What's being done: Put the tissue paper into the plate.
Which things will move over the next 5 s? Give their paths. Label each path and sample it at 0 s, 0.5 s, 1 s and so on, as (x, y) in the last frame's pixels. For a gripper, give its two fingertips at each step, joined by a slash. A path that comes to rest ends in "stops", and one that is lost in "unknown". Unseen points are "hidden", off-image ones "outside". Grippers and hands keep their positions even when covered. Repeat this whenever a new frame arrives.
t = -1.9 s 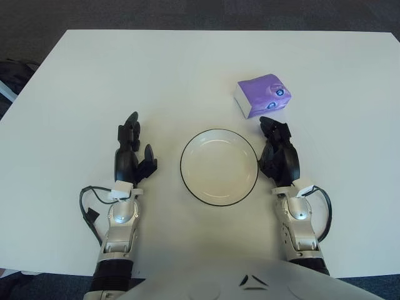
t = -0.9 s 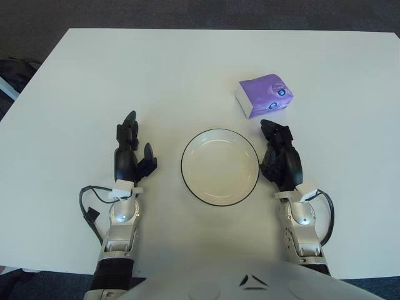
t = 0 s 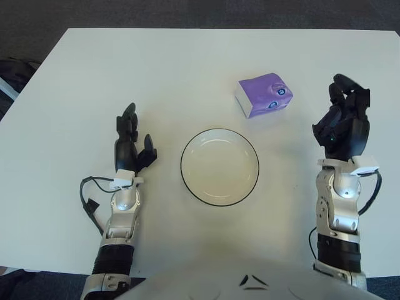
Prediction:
right gripper: (334, 106)/(336, 76) (377, 48)/(382, 7) (345, 46)/(348, 5) (312, 45)/(314, 2) (280, 43)/(281, 0) (276, 66)/(263, 21) (274, 85)/(252, 42) (277, 98)/(249, 59) (279, 102)/(249, 66) (277, 102)/(247, 66) (274, 103)/(245, 66)

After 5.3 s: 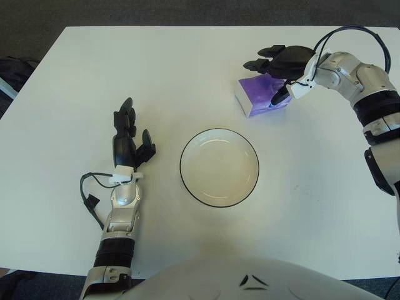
purple tissue pack: (262, 96) (262, 95) (262, 95) (262, 94) (262, 94) (262, 93) (263, 92) (264, 91) (264, 92) (264, 82) (264, 62)
right gripper: (272, 103)/(244, 66) (268, 106)/(243, 69) (265, 108)/(243, 73) (262, 111)/(242, 76) (262, 111)/(242, 76) (260, 110)/(244, 76) (258, 108)/(247, 76) (256, 108)/(249, 76) (256, 108)/(249, 77) (256, 100)/(249, 66) (255, 83)/(251, 43)

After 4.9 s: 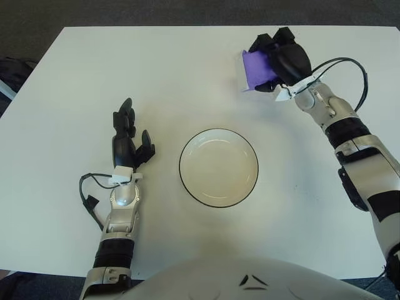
purple tissue pack: (264, 69) (264, 36) (250, 46) (235, 72) (228, 116) (229, 147) (229, 152) (224, 159) (222, 166) (220, 172) (219, 172)
right gripper: (255, 88)/(249, 51) (256, 62)/(257, 11) (242, 78)/(250, 17) (233, 107)/(239, 38) (249, 140)/(224, 80) (251, 165)/(215, 122) (251, 170)/(212, 131) (249, 177)/(209, 141) (248, 180)/(199, 131) (244, 175)/(197, 119) (244, 166)/(201, 108)

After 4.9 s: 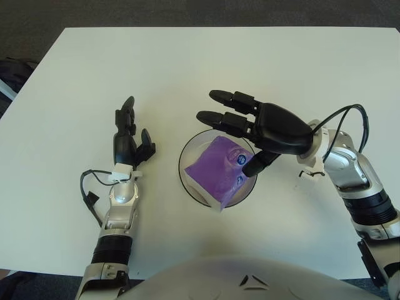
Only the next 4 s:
left gripper: (144, 129)/(132, 97) (144, 129)/(131, 97) (144, 129)/(131, 97) (143, 129)/(129, 96) (143, 131)/(128, 99) (143, 135)/(128, 102) (143, 137)/(127, 104) (143, 138)/(128, 106) (143, 139)/(129, 107)
right gripper: (244, 173)/(198, 116) (247, 136)/(216, 79) (250, 99)/(234, 42) (263, 79)/(264, 38) (271, 91)/(270, 61) (270, 112)/(265, 88) (273, 121)/(268, 98) (274, 125)/(269, 101) (274, 129)/(270, 103)

